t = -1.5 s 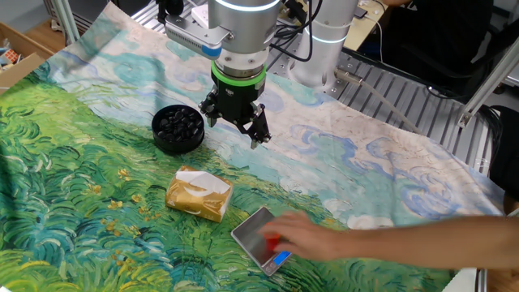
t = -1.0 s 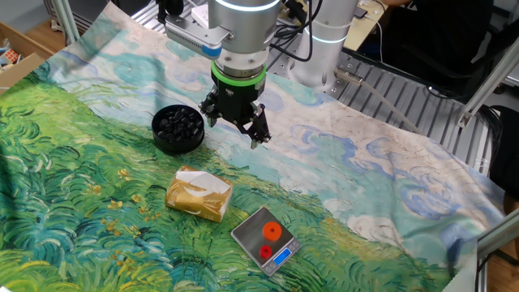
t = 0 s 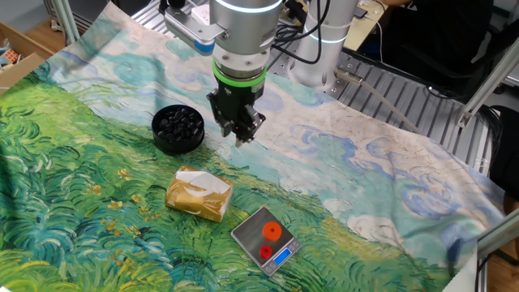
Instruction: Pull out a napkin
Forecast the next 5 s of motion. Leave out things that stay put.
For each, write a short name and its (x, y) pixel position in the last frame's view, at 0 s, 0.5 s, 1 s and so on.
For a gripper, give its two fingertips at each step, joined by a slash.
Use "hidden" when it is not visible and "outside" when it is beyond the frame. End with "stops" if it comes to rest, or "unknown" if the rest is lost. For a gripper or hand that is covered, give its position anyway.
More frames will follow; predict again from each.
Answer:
gripper: (240, 143)/(227, 133) (234, 138)/(234, 138) (234, 138)/(234, 138) (234, 138)/(234, 138) (235, 138)/(235, 138) (235, 139)/(235, 139) (233, 140)/(233, 140) (230, 141)/(230, 141) (230, 143)/(230, 143) (224, 146)/(224, 146) (219, 150)/(219, 150)

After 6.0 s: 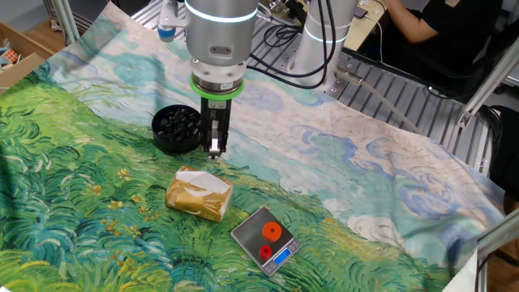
gripper: (213, 161)/(213, 161) (212, 160)/(212, 160) (213, 167)/(212, 161) (209, 170)/(209, 162) (209, 172)/(209, 165) (209, 174)/(208, 167) (207, 178)/(207, 171) (206, 181)/(206, 174) (206, 177)/(206, 170) stops

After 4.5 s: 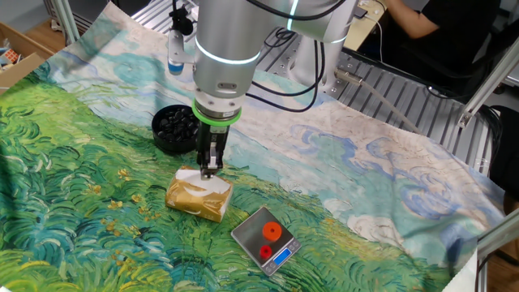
white paper napkin: (203, 180) (203, 180) (203, 180) (204, 170) (205, 159) (212, 151) (223, 141) (232, 134) (244, 132) (256, 129) (259, 127)
gripper: (206, 178)/(205, 171) (206, 174)/(206, 173) (205, 171)/(205, 171) (206, 151)/(206, 151) (214, 128)/(214, 128) (221, 115)/(221, 115) (226, 108)/(226, 108) (241, 102)/(241, 102) (256, 98)/(256, 98) (266, 96)/(266, 96) (266, 96)/(266, 96)

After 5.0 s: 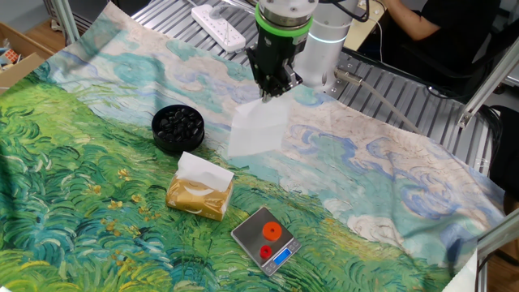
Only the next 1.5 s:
white paper napkin: (259, 127) (263, 190) stops

